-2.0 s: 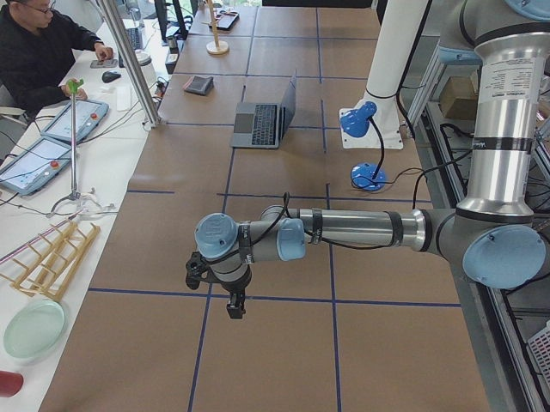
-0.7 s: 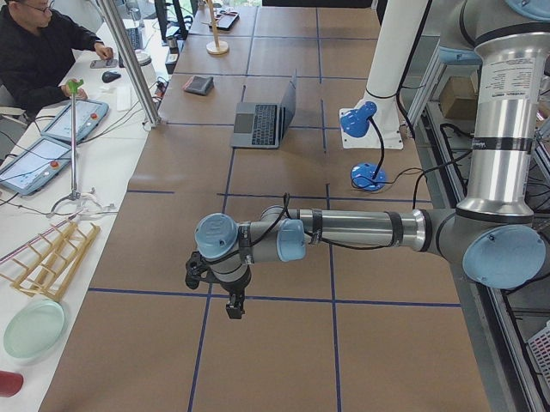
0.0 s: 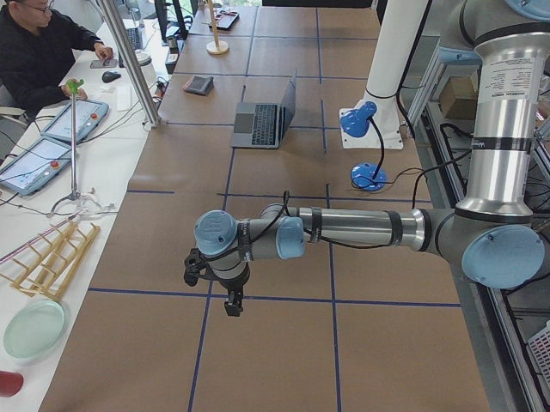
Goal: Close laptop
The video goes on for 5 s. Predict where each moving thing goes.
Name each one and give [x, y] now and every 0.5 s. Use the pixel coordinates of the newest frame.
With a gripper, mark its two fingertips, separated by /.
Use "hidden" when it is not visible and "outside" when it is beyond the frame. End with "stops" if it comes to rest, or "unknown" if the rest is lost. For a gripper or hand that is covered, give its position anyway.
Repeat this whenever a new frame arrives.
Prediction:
robot's left gripper: [239, 308]/[245, 277] [230, 282]/[236, 251] [240, 203]/[242, 176] [259, 135]/[258, 112] [286, 99]/[283, 80] [305, 93]/[305, 91] [310, 96]/[310, 96] [308, 100]/[308, 100] [304, 105]/[304, 105] [298, 104]/[298, 104] [282, 102]/[282, 102]
robot's right gripper: [280, 4]/outside [278, 2]/outside [275, 2]/outside [274, 10]/[276, 5] [283, 27]/[284, 26] [298, 47]/[298, 47] [305, 65]/[305, 65] [311, 80]/[311, 80] [307, 84]/[307, 84] [296, 83]/[296, 83] [286, 79]/[286, 79]

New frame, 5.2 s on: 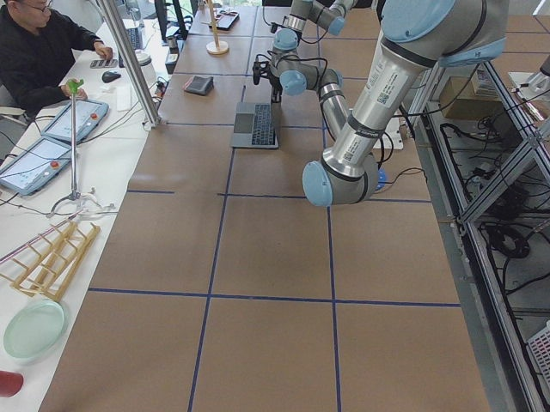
robot's left gripper: [276, 102]/[276, 102] [263, 103]/[263, 103] [256, 108]/[256, 108] [248, 116]/[248, 116] [245, 124]/[245, 124] [242, 129]/[242, 129] [241, 135]/[241, 135] [241, 135]/[241, 134] [236, 133]/[236, 121] [229, 142]/[229, 124] [219, 162]/[223, 144]
robot's right gripper: [282, 78]/[282, 78] [270, 84]/[270, 84] [259, 90]/[259, 90] [253, 95]/[253, 95] [249, 102]/[249, 102] [245, 105]/[245, 105] [242, 101]/[242, 101] [238, 94]/[239, 94] [239, 77]/[241, 74] [257, 52]/[257, 45] [274, 23]/[270, 15]

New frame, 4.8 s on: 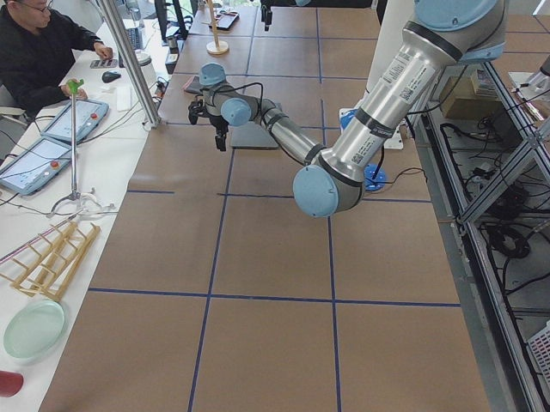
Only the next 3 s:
robot's left gripper: [224, 150]/[227, 133] [212, 186]/[217, 166] [215, 266]/[222, 239] [237, 315]/[241, 283] [235, 310]/[240, 278] [234, 302]/[239, 271] [234, 302]/[239, 270]
robot's right gripper: [268, 35]/[265, 27] [277, 13]/[274, 7] [278, 8]/[276, 2] [279, 9]/[278, 3] [280, 9]/[281, 2] stops

